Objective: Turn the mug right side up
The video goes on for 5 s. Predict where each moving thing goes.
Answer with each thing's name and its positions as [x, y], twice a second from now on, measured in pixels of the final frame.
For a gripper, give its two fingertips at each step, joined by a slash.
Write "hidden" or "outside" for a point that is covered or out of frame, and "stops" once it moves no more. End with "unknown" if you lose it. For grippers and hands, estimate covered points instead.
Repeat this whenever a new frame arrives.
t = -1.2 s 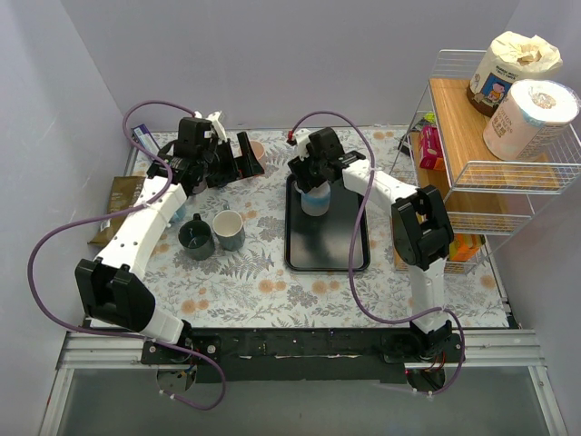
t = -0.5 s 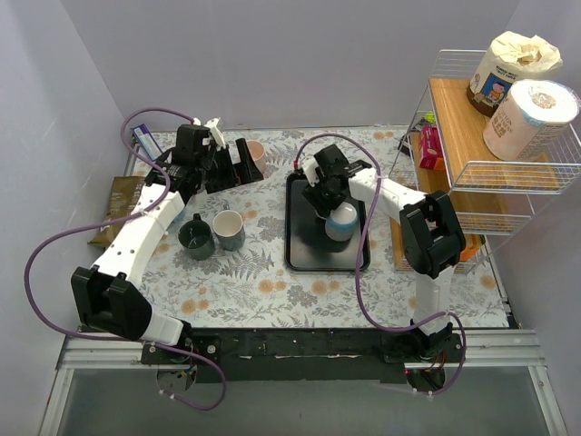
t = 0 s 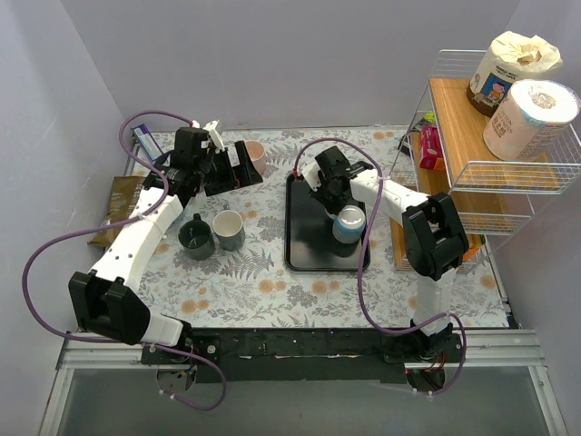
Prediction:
blue and white mug: [349, 224] [342, 219] [328, 216] [313, 221] [310, 224] [309, 224] [299, 216] [281, 213] [263, 218] stops
robot's left gripper: [234, 187]/[262, 179] [235, 187]/[263, 179] [250, 187]/[273, 181] [280, 190]/[291, 197] [295, 199]/[297, 202] [298, 200]/[299, 202] [288, 198]/[291, 199] [266, 191]/[271, 190] [254, 199]/[258, 198] [259, 203]/[263, 203] [259, 201]/[267, 201]
robot's right gripper: [331, 211]/[332, 209] [327, 210]/[329, 208] [315, 189]/[317, 188] [298, 191]/[299, 189] [297, 194]/[297, 193] [297, 195]/[297, 193] [293, 185]/[298, 176] [298, 178]/[314, 169] [303, 189]/[321, 183] [305, 197]/[322, 191] [304, 199]/[320, 194]

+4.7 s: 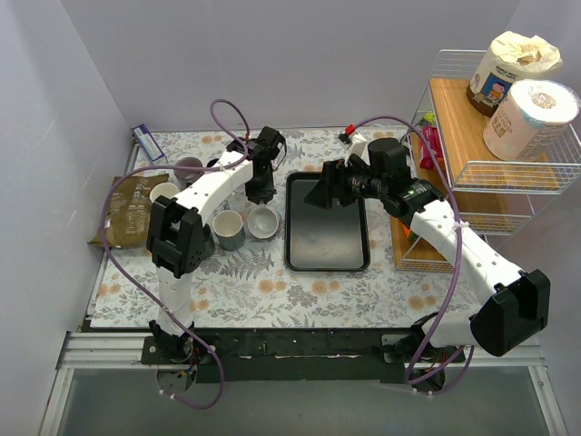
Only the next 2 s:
robot's left gripper: [259, 203]/[263, 203] [262, 199]/[271, 198] [253, 194]/[281, 193] [239, 150]/[275, 145] [151, 153]/[191, 142]
robot's right gripper: [305, 198]/[322, 193] [303, 203]/[320, 199] [305, 209]/[322, 207] [310, 196]/[329, 192] [337, 156]/[361, 144]

